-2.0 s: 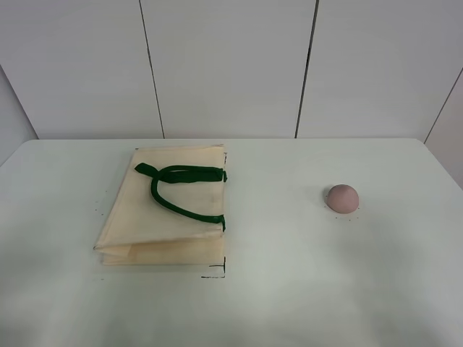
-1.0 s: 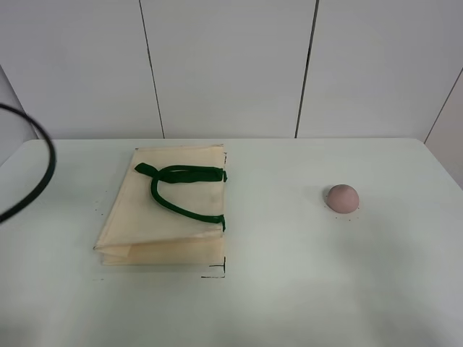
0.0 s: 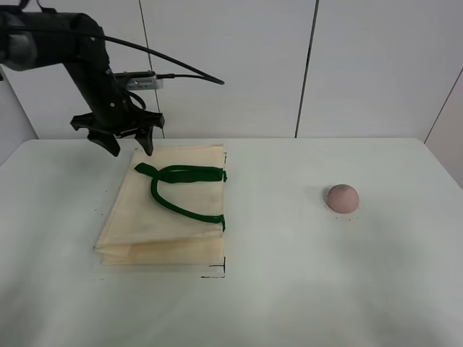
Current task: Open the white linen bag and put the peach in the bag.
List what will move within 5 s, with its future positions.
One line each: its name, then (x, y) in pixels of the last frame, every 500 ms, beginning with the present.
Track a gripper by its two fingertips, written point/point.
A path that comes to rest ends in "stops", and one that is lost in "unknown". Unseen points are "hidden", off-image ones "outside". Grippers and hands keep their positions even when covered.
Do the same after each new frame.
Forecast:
white linen bag with green handles: (168, 207) (168, 207) (168, 207) (166, 206) (162, 205) (163, 193) (164, 182) stops
pink peach: (342, 199) (342, 199) (342, 199) (342, 199) (342, 199) (342, 199) (342, 199) (342, 199) (342, 199) (342, 199) (337, 188)
left gripper: (116, 156)/(150, 155) (138, 180)/(169, 181) (145, 199)/(169, 200) (153, 191)/(159, 191) (149, 159)/(154, 158) (148, 92)/(154, 91) (140, 62)/(146, 61) stops
right gripper: outside outside outside outside outside outside outside (357, 169)/(407, 167) (338, 192)/(383, 189) (324, 200)/(359, 195) (325, 191)/(347, 185)

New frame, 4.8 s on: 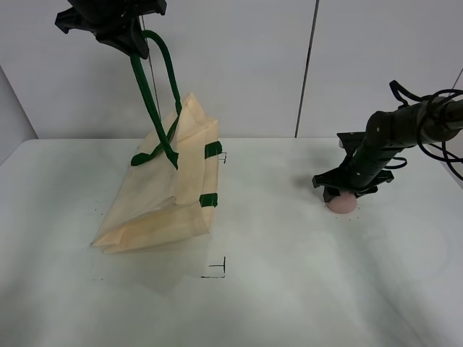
pink peach: (341, 199) (326, 164) (245, 128) (202, 152) (190, 169) (180, 184) (177, 188) stops
right gripper: (326, 202)/(352, 197) (321, 167)/(337, 159) (241, 131)/(251, 123) (198, 156)/(206, 147) (183, 171)/(191, 163) (173, 179)/(189, 167) (203, 171)/(237, 162) (276, 164)/(318, 160) (337, 163)/(381, 163) (346, 166)/(391, 167) outside

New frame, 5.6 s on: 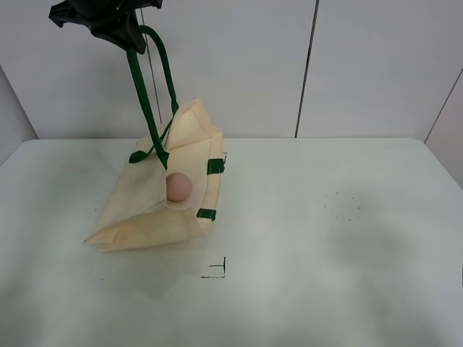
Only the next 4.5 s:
white linen bag with green handles: (163, 185) (163, 187) (163, 194) (163, 202) stops
left gripper: (137, 54)/(143, 52) (139, 59)/(146, 57) (148, 114)/(159, 113) (151, 166)/(170, 166) (122, 160)/(152, 159) (81, 155)/(112, 153) outside outside outside outside

